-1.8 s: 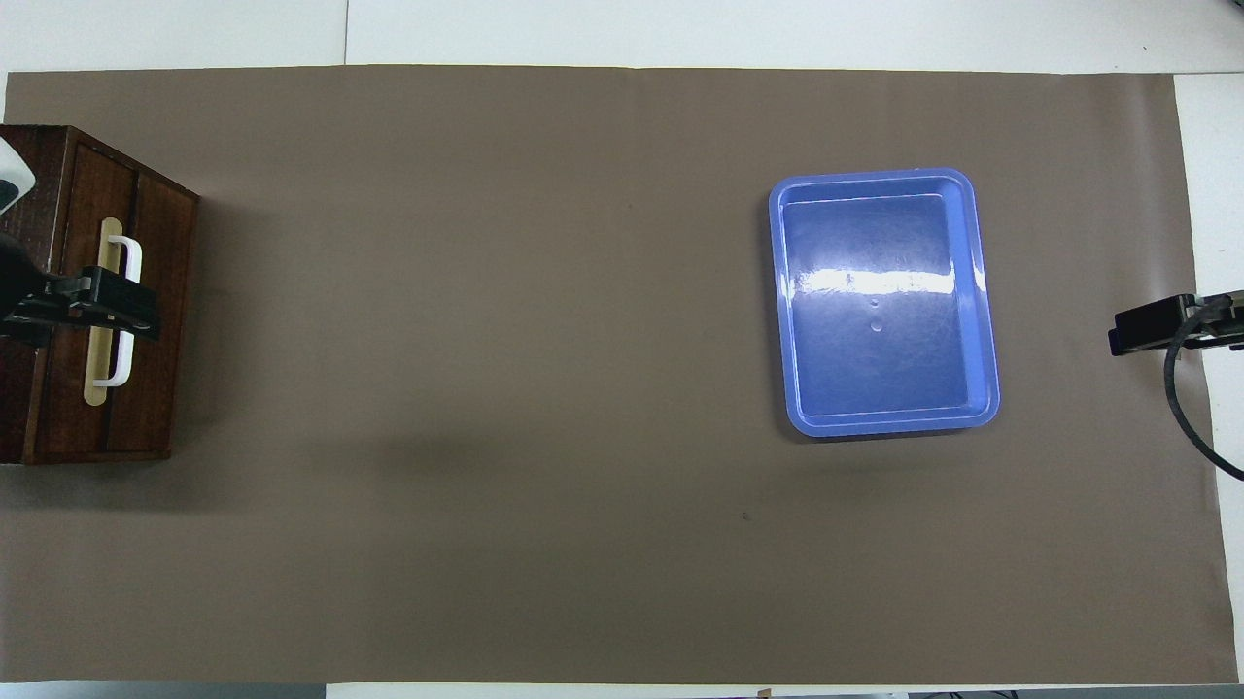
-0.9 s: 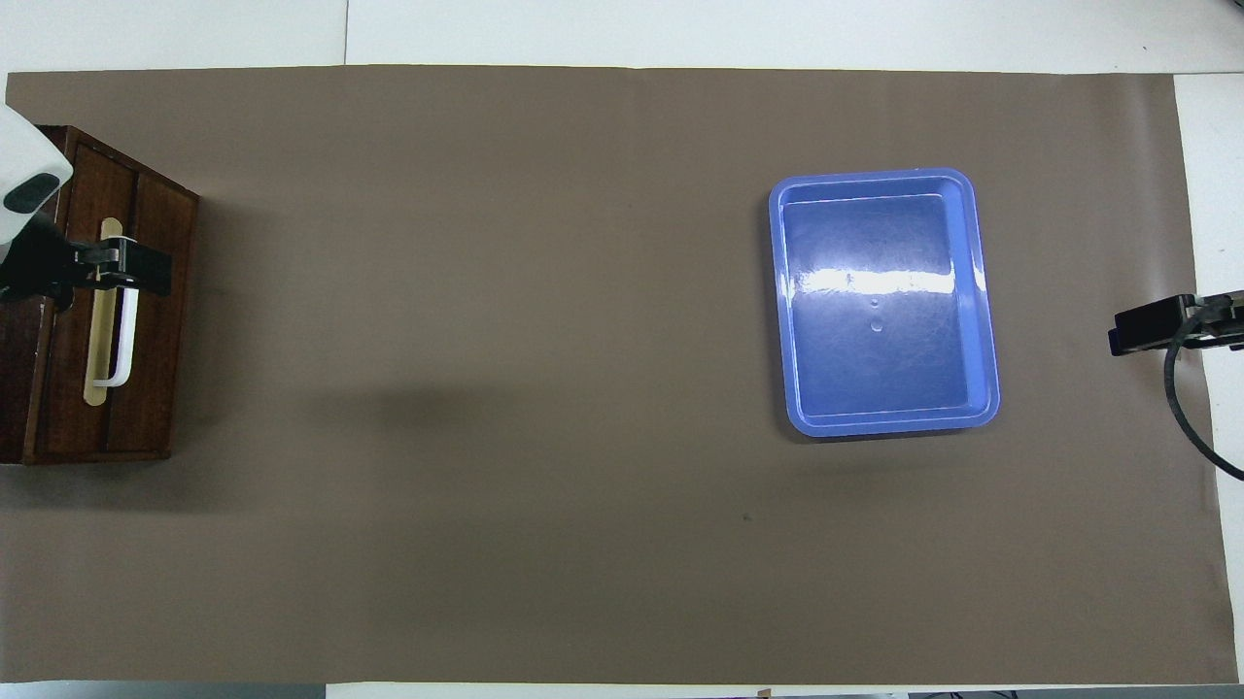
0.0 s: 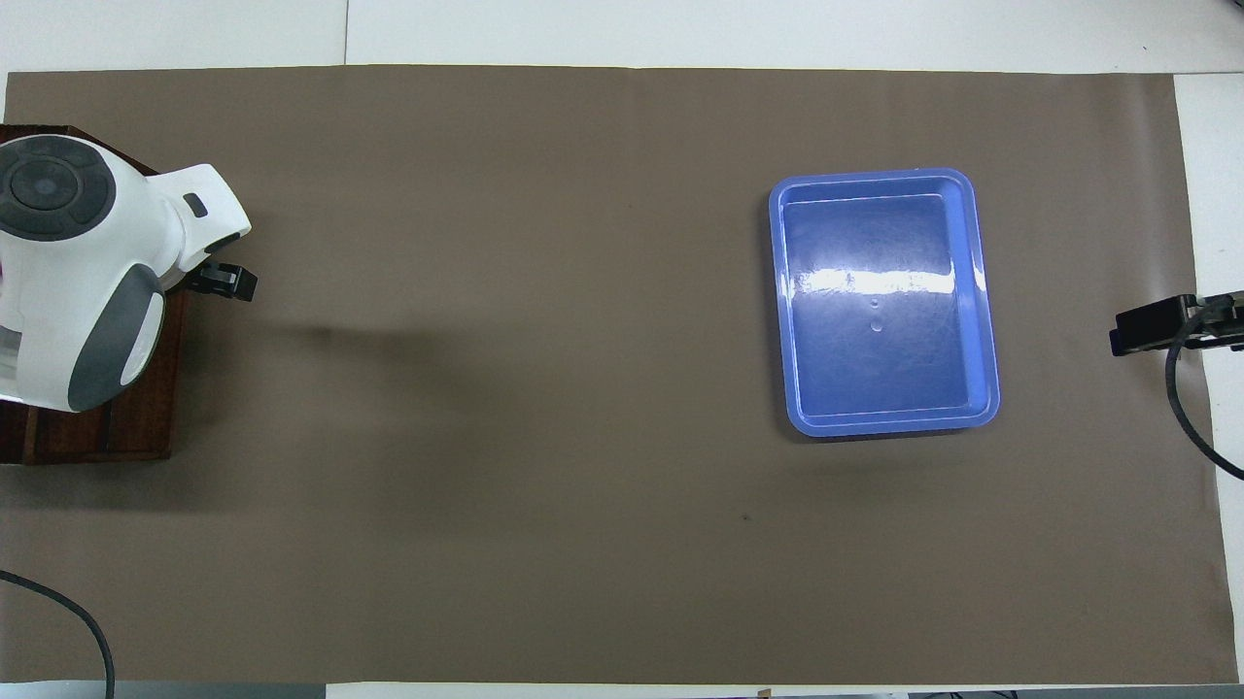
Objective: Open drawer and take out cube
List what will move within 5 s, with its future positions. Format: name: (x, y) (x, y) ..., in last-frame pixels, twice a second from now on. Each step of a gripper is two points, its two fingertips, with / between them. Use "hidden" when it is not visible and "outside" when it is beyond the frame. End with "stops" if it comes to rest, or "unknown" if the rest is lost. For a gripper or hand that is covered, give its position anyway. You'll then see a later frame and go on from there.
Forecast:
wooden drawer with white handle: (27, 305) (27, 305) (27, 305) (27, 305) (30, 305) (102, 301) (129, 303) (152, 307) stops
robot's left gripper: (227, 287)/(138, 266) (218, 301)/(131, 279) (214, 301)/(128, 278) (201, 298)/(114, 276) (213, 305)/(128, 283) (298, 296)/(215, 282) (334, 298)/(253, 288) (349, 300)/(268, 293) (320, 270)/(229, 274) (135, 256)/(42, 302) (118, 266)/(78, 347)
robot's right gripper: (1233, 337)/(1121, 342) (1233, 337)/(1122, 342) (1233, 337)/(1122, 342) (1233, 337)/(1122, 342) (1233, 337)/(1122, 342) (1233, 337)/(1122, 342) (1222, 337)/(1112, 344) (1164, 360)/(1062, 374) (1074, 365)/(993, 403) (969, 376)/(907, 431) (863, 372)/(829, 445)

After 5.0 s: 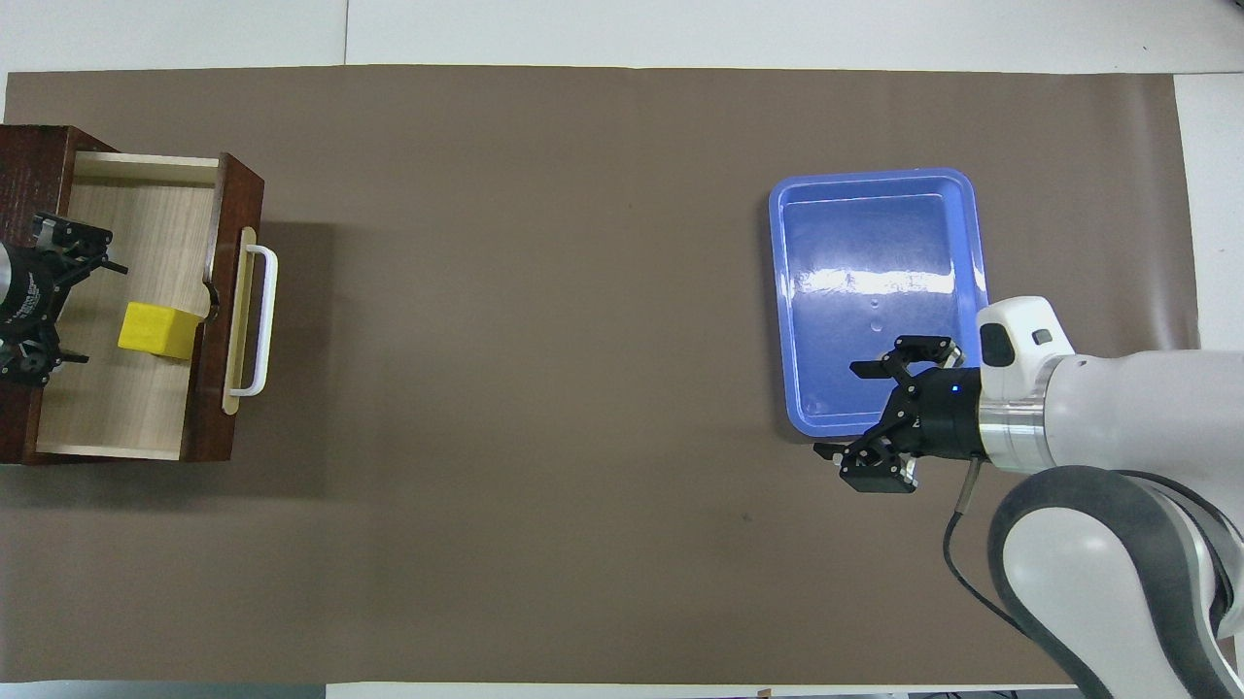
yellow cube: (159, 330) (159, 330) (159, 330) (139, 317) (204, 294) (346, 310) (401, 343) (434, 349) (436, 356) (437, 363) (444, 370)
robot's left gripper: (113, 268)/(76, 350) (137, 281)/(116, 361) (148, 291)/(130, 365) (135, 296)/(124, 342) (185, 266)/(177, 317) (321, 287)/(326, 337) (377, 327)/(381, 377) (413, 327)/(421, 376) (410, 340)/(418, 388) (412, 342)/(420, 390) (423, 355)/(430, 403)
robot's right gripper: (852, 372)/(820, 446) (720, 354)/(699, 432) (622, 379)/(610, 463) (588, 368)/(587, 456) (605, 336)/(614, 423) (546, 356)/(561, 443) (531, 336)/(539, 421) (485, 353)/(488, 437) (466, 333)/(466, 417) (448, 329)/(447, 414) (426, 345)/(426, 424)

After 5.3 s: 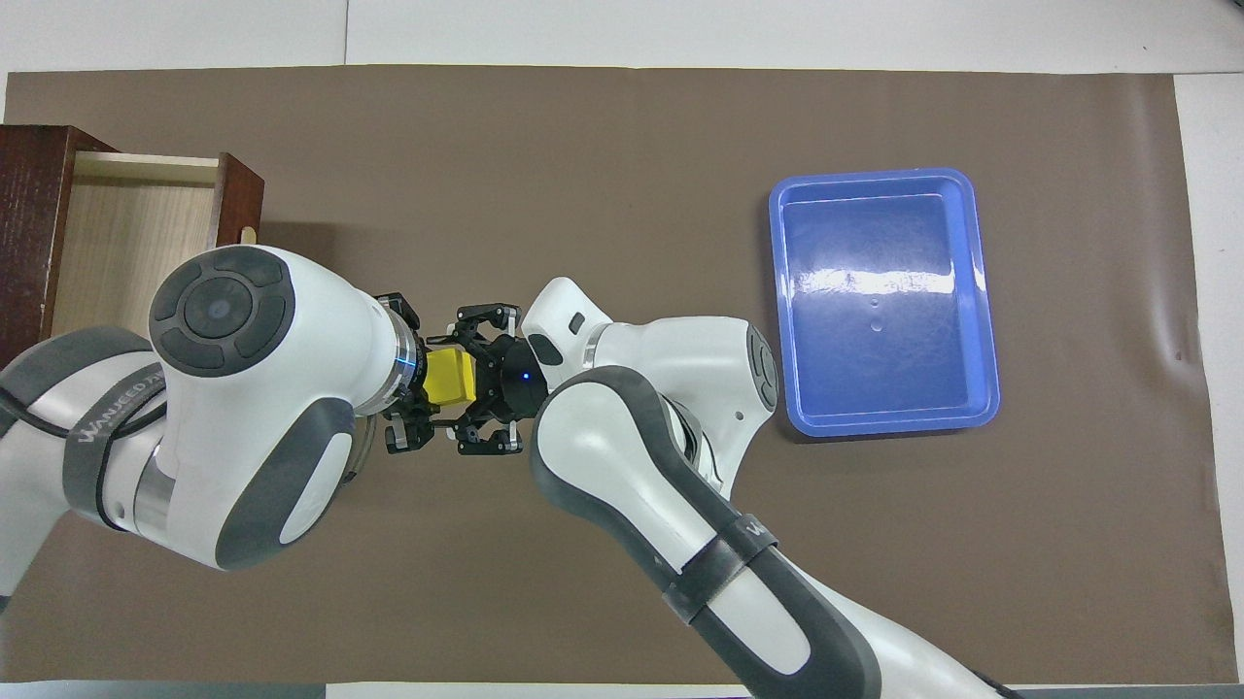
yellow cube: (449, 375) (445, 377) (445, 377) (445, 377) (443, 370) (450, 359) (550, 317) (664, 277) (737, 284) (811, 291) (851, 293)
robot's left gripper: (421, 356)/(428, 404) (417, 355)/(424, 404) (416, 356)/(423, 404) (416, 355)/(423, 404) (413, 343)/(423, 416) (338, 303)/(352, 388) (301, 287)/(307, 364) (260, 277)/(262, 354) stops
robot's right gripper: (431, 343)/(432, 419) (432, 351)/(432, 408) (431, 355)/(431, 406) (431, 354)/(431, 405) (433, 348)/(433, 399) (437, 341)/(436, 393) (540, 284)/(539, 333) (690, 258)/(689, 303) (806, 277)/(805, 319) (833, 284)/(832, 325) (838, 272)/(836, 313)

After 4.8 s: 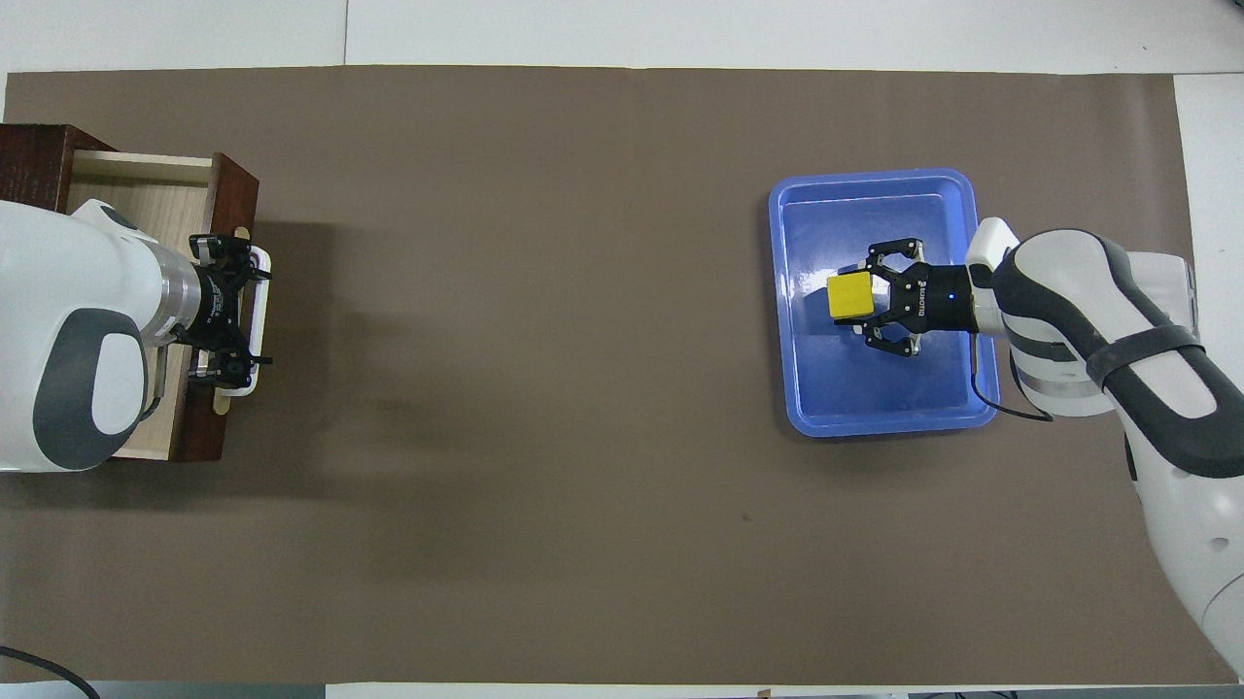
wooden drawer with white handle: (144, 307) (144, 307) (144, 307) (140, 307) (84, 306) (27, 305) stops
robot's left gripper: (259, 277)/(260, 354) (268, 262)/(254, 340) (310, 253)/(289, 332) (222, 245)/(208, 325) (170, 241)/(155, 322) (84, 250)/(70, 331) (146, 261)/(93, 337) (185, 309)/(91, 353) (191, 318)/(93, 349) (194, 346)/(91, 366) (189, 347)/(85, 363)
robot's right gripper: (837, 277)/(836, 318) (838, 271)/(836, 313) (843, 258)/(840, 325) (842, 239)/(836, 309) (854, 241)/(842, 319) (889, 264)/(861, 344) (957, 285)/(903, 361) (1039, 282)/(970, 337) (1117, 341)/(1021, 362) (1202, 359)/(1093, 363) (1204, 357)/(1096, 361)

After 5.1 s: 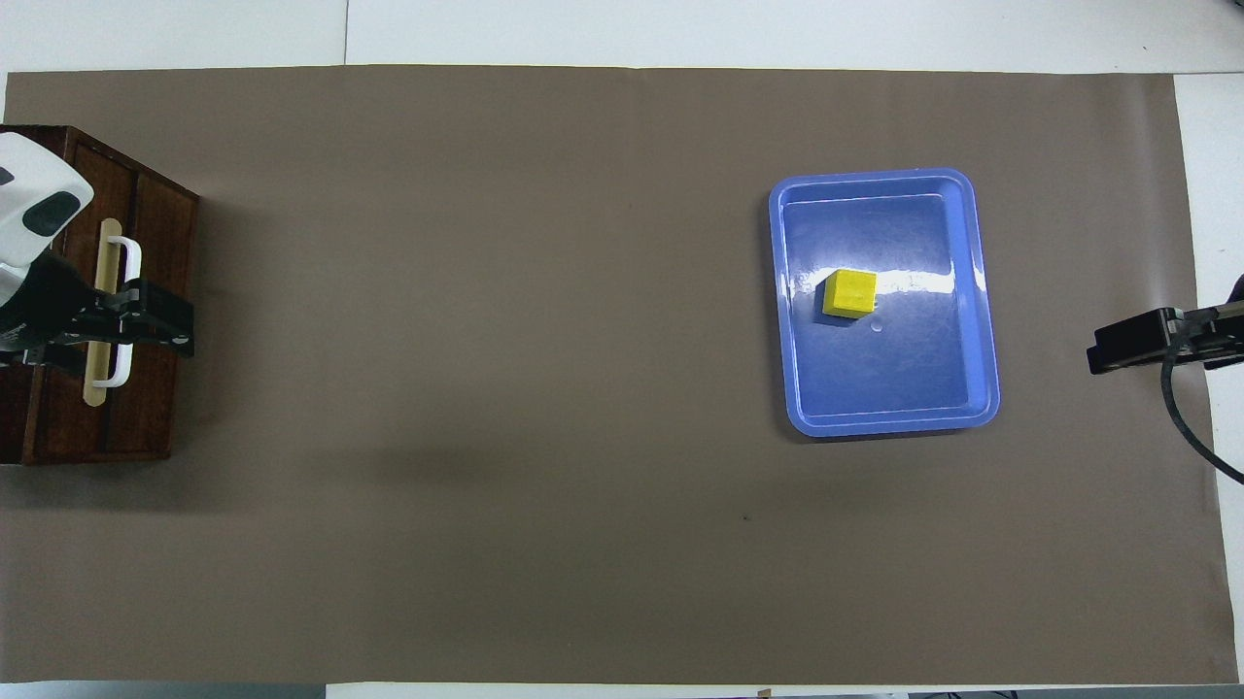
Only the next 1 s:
robot's right gripper: (1205, 356)/(1098, 360) (1222, 346)/(1113, 348) (1230, 328)/(1119, 331)

